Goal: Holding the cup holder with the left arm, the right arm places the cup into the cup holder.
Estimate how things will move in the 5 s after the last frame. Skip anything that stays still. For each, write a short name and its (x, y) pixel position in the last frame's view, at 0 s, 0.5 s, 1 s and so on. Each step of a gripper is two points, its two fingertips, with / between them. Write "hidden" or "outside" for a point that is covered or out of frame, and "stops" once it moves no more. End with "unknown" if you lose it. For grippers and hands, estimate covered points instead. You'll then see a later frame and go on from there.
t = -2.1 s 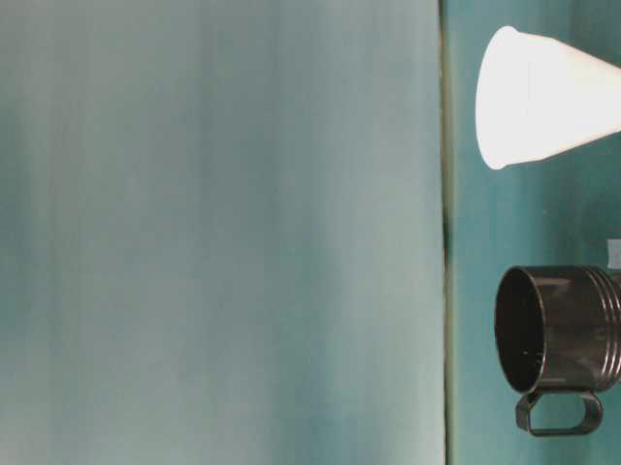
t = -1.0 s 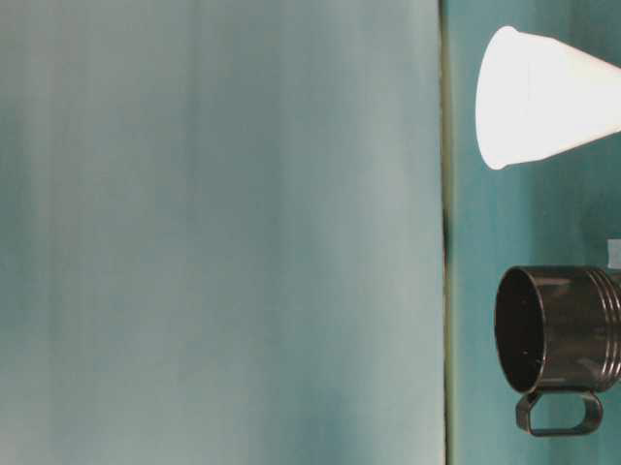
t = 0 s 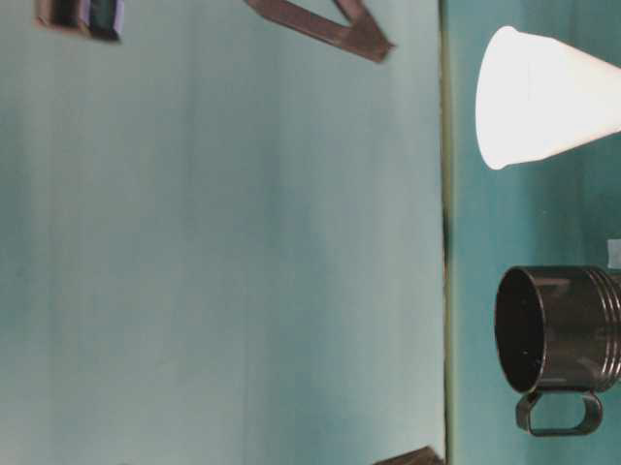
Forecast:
left gripper: (444, 463)/(433, 451) (463, 458)/(455, 449) (487, 463)/(480, 456) (487, 460)/(479, 449) (487, 461)/(478, 449) (501, 459)/(466, 436) (568, 437)/(516, 416) (603, 410)/(547, 398) (605, 411)/(551, 398) (607, 412)/(553, 399) (610, 414)/(556, 401)
right gripper: (384, 57)/(392, 47) (430, 65)/(436, 54) (424, 86)/(431, 76) (452, 91)/(459, 80) (494, 94)/(501, 83) (494, 100)/(501, 90) (519, 106)/(524, 95) (522, 113)/(527, 101) (534, 110)/(537, 97) (539, 107)/(541, 95) (541, 106)/(543, 94)

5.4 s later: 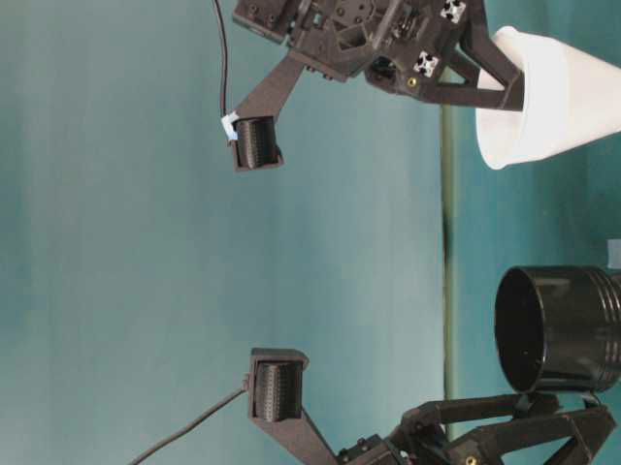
white paper cup: (547, 98) (548, 92) (547, 93) (540, 89) (509, 81) (452, 80) (392, 83) (327, 75) (274, 58) (225, 63) (230, 87)
black cup holder with handle: (566, 335) (564, 333) (565, 330) (563, 325) (556, 316) (536, 291) (493, 253) (461, 226) (450, 206) (448, 185) (444, 170)
left gripper: (612, 416)/(558, 402) (598, 409)/(572, 403) (593, 403)/(578, 402) (581, 400)/(568, 398) (555, 389)/(544, 384) (514, 356)/(505, 351) (463, 316)/(454, 311) (435, 291)/(427, 287) (428, 271)/(420, 267) (426, 250)/(418, 247) (422, 235)/(414, 232)
right gripper: (542, 105)/(544, 93) (535, 96)/(537, 89) (527, 97)/(530, 90) (512, 97)/(515, 90) (475, 90)/(478, 82) (413, 85)/(415, 76) (353, 82)/(356, 74) (292, 69)/(295, 62) (239, 49)/(243, 42) (192, 50)/(196, 43) (197, 74)/(201, 67)

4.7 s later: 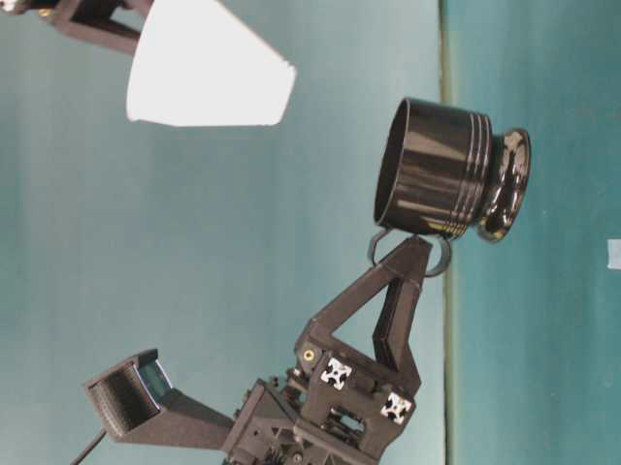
white paper cup: (206, 70) (245, 97) (288, 121) (348, 129) (386, 134) (389, 134) (407, 127) (473, 129) (504, 145) (508, 158) (522, 164)
black cup holder with handle: (449, 176) (441, 166) (433, 156) (432, 151) (433, 151) (432, 150) (450, 142) (516, 143) (543, 159) (544, 169) (558, 173)
left gripper: (427, 241)/(419, 238) (419, 232)/(411, 228) (412, 223)/(404, 219) (408, 218)/(400, 214) (402, 214)/(394, 211) (398, 211)/(391, 208) (413, 205)/(406, 201) (478, 207)/(469, 203) (506, 218)/(498, 214) (520, 228)/(511, 224) (552, 235)/(542, 232)
right gripper: (175, 56)/(179, 49) (212, 85)/(216, 79) (254, 111)/(258, 104) (314, 119)/(318, 111) (347, 124)/(350, 117) (344, 129)/(354, 113) (313, 139)/(334, 116) (278, 128)/(308, 105) (273, 114)/(309, 90) (285, 113)/(320, 88) (294, 115)/(327, 90)

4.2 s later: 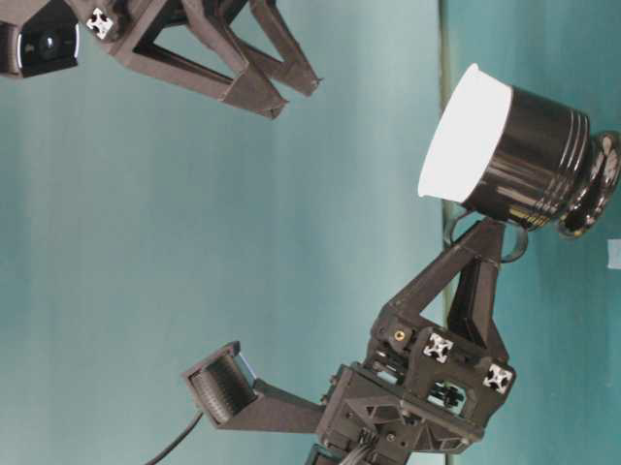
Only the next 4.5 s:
white paper cup: (500, 154) (514, 160) (528, 167) (539, 163) (542, 158) stops
black cup holder with handle: (537, 167) (550, 171) (563, 175) (579, 168) (585, 163) stops
left gripper: (501, 224)/(493, 220) (533, 231)/(524, 228) (566, 238)/(556, 235) (588, 234)/(555, 240) (601, 237)/(554, 248) (595, 253)/(549, 262) (578, 273)/(533, 278) (541, 286)/(500, 287) (522, 288)/(484, 289) (523, 290)/(486, 291)
right gripper: (279, 111)/(316, 87) (289, 113)/(323, 89) (298, 115)/(330, 91) (302, 117)/(333, 93) (302, 117)/(333, 93) (316, 106)/(343, 85) (339, 88)/(358, 73) (351, 80)/(367, 67) stops

